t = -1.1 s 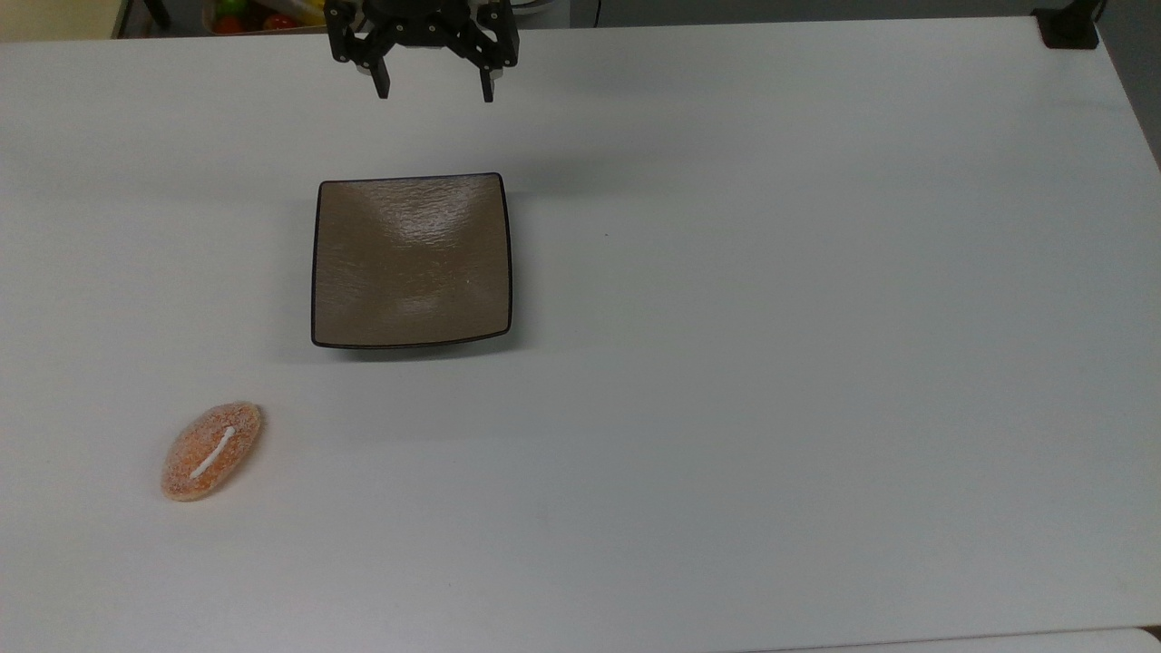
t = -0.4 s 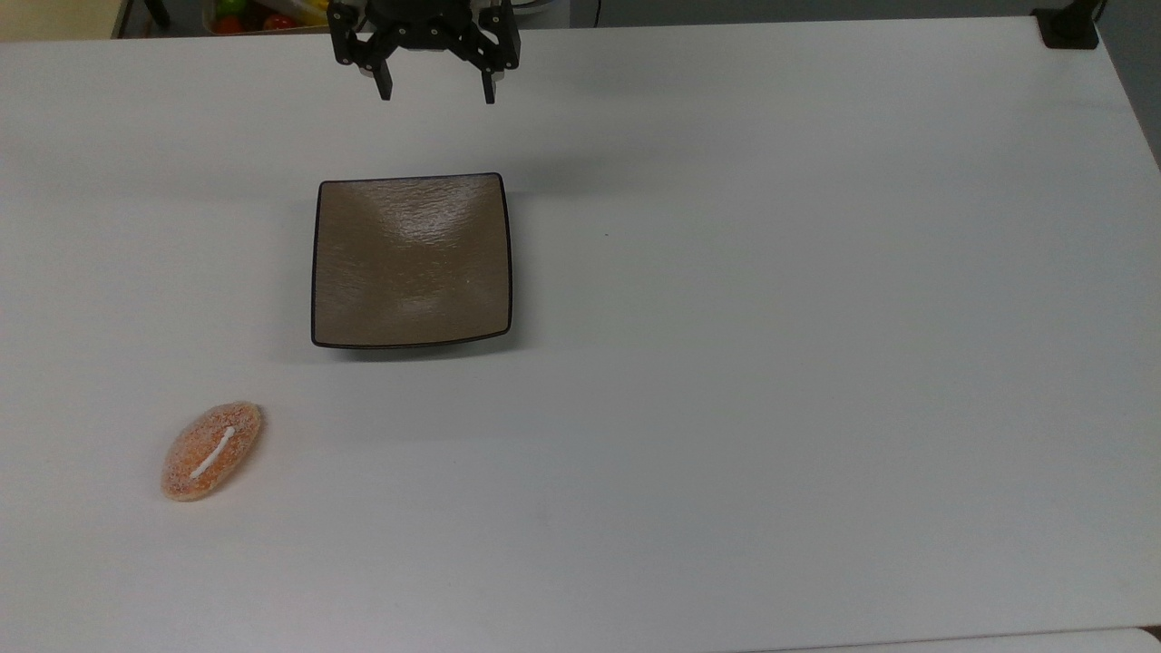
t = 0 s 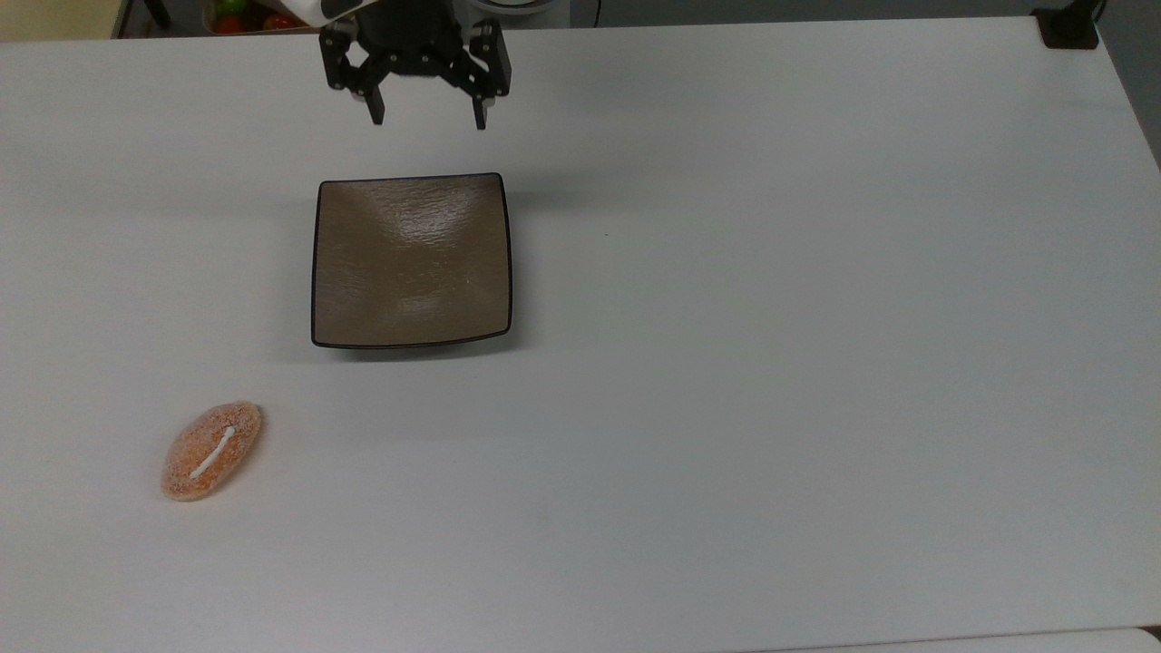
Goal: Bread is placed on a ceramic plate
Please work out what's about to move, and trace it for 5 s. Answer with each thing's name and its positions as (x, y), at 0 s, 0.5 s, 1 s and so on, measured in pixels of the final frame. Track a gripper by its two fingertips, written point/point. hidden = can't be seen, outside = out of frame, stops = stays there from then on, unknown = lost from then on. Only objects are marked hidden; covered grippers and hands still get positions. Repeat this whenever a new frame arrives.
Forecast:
oval bread roll: (212, 452) (212, 452) (212, 452) (212, 452) (212, 452) (210, 452) (190, 442) (149, 382) (232, 292) (348, 273) (404, 263)
gripper: (382, 121)/(476, 126) (243, 230)/(334, 250) (145, 318)/(230, 347) (143, 391)/(222, 422) (164, 420)/(238, 452) (185, 443)/(223, 458) (188, 449)/(209, 457) (121, 375)/(144, 384) (212, 287)/(237, 292) (340, 270)/(364, 271) (391, 258)/(419, 258)

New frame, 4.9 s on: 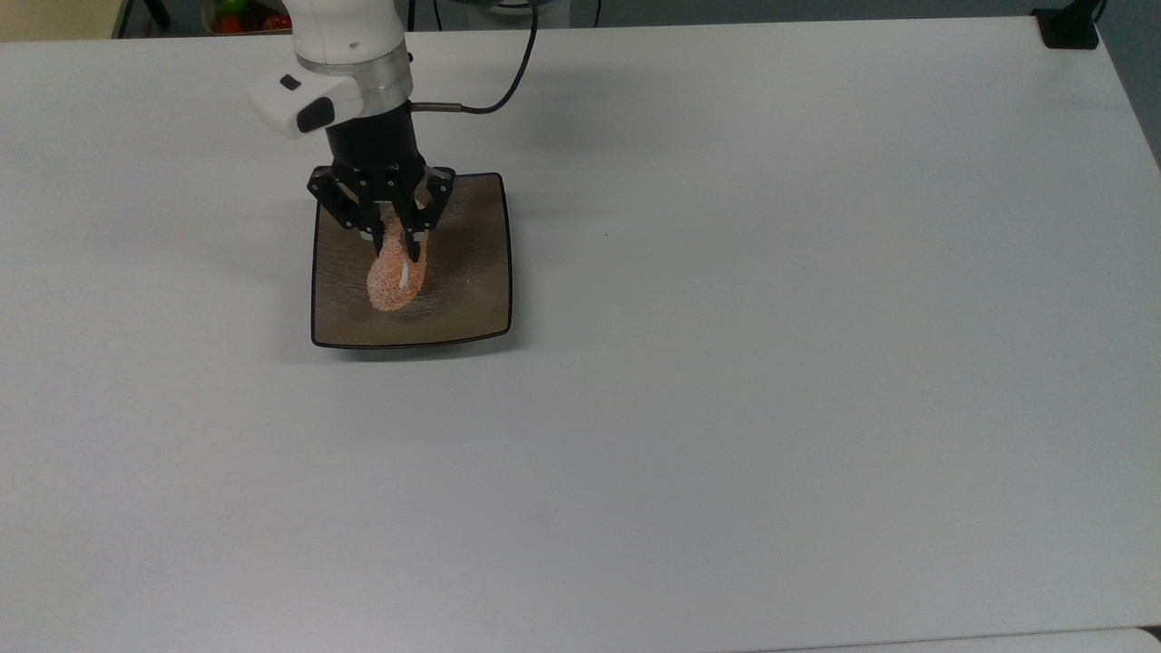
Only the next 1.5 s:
oval bread roll: (399, 261) (429, 272) stops
gripper: (383, 257)/(410, 257) (390, 260)/(461, 261) (376, 250)/(459, 252) (358, 105)/(449, 104)

